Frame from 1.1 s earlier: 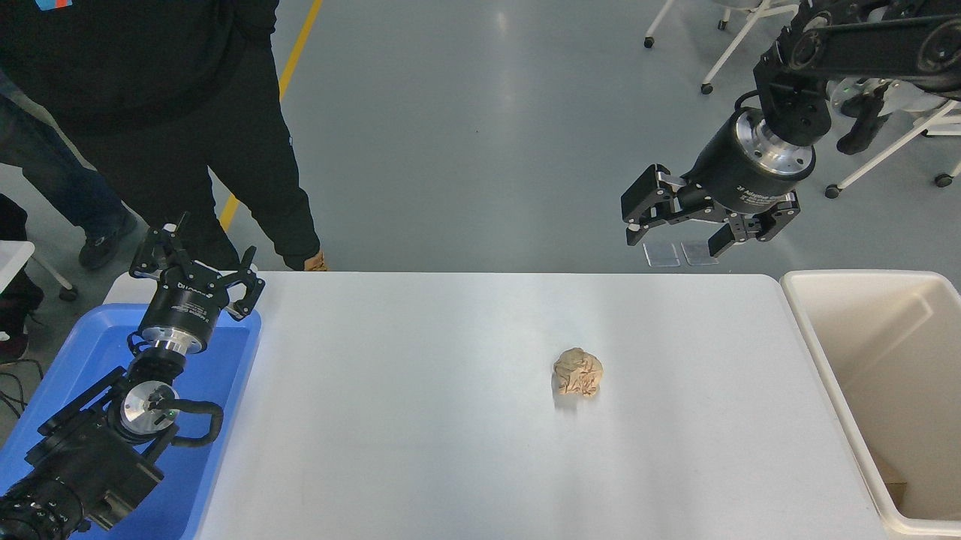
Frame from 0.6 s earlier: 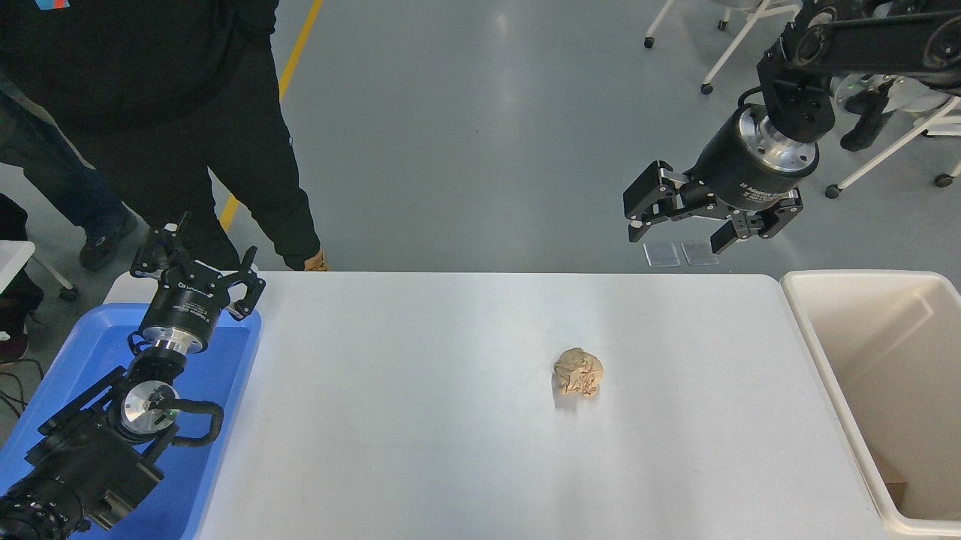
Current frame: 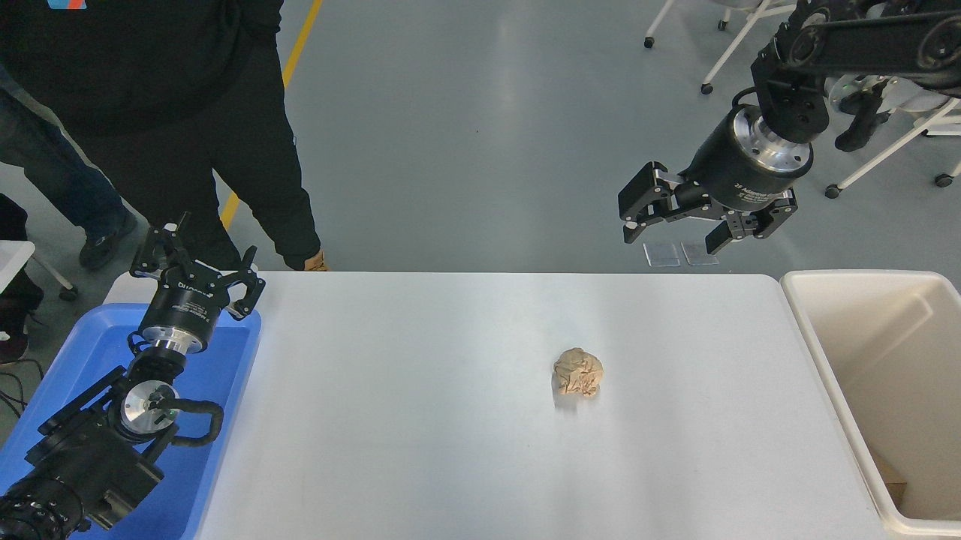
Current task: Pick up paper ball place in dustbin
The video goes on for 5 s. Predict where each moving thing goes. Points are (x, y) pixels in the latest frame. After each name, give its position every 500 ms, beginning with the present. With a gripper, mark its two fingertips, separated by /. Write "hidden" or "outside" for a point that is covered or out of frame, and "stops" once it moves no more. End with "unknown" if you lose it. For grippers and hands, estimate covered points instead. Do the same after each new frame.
robot's right gripper: (632, 233)/(707, 244) (628, 239)/(703, 249) (627, 241)/(702, 250) (606, 250)/(679, 255) (583, 247)/(646, 253) (576, 277)/(631, 292) (580, 322)/(632, 342) (574, 338)/(624, 362) (560, 349)/(608, 377) (566, 361)/(594, 379) (578, 364)/(578, 364)

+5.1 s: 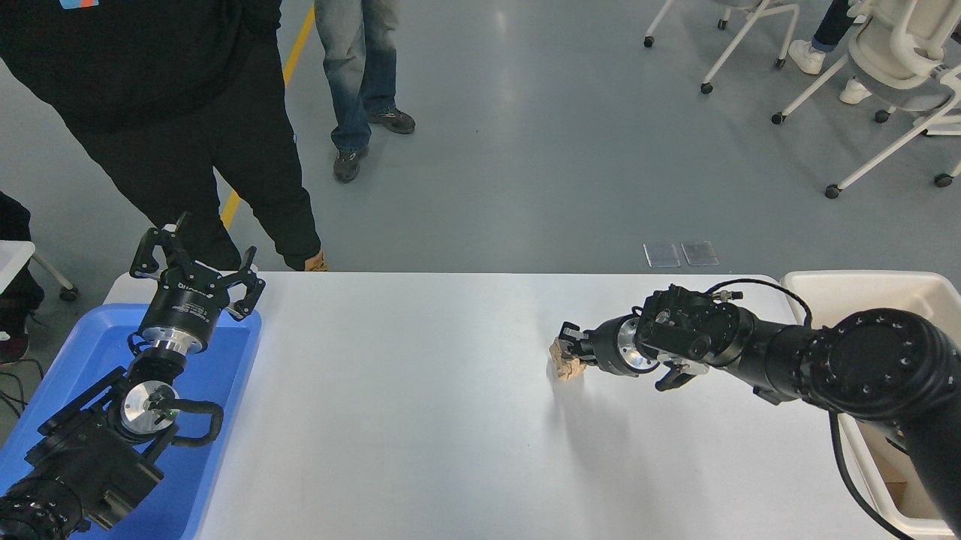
crumpled brown paper ball: (569, 360) (564, 293) (598, 217) (685, 169) (831, 191) (916, 229) hidden hidden hidden hidden hidden
robot's right gripper: (575, 356)/(575, 356) (558, 286)/(558, 286) (612, 178)/(612, 178) (682, 158)/(682, 158) (858, 181)/(858, 181) (959, 278)/(959, 278) outside (932, 378)/outside (893, 306)/(953, 345) (842, 190)/(913, 214) (764, 163)/(838, 184)

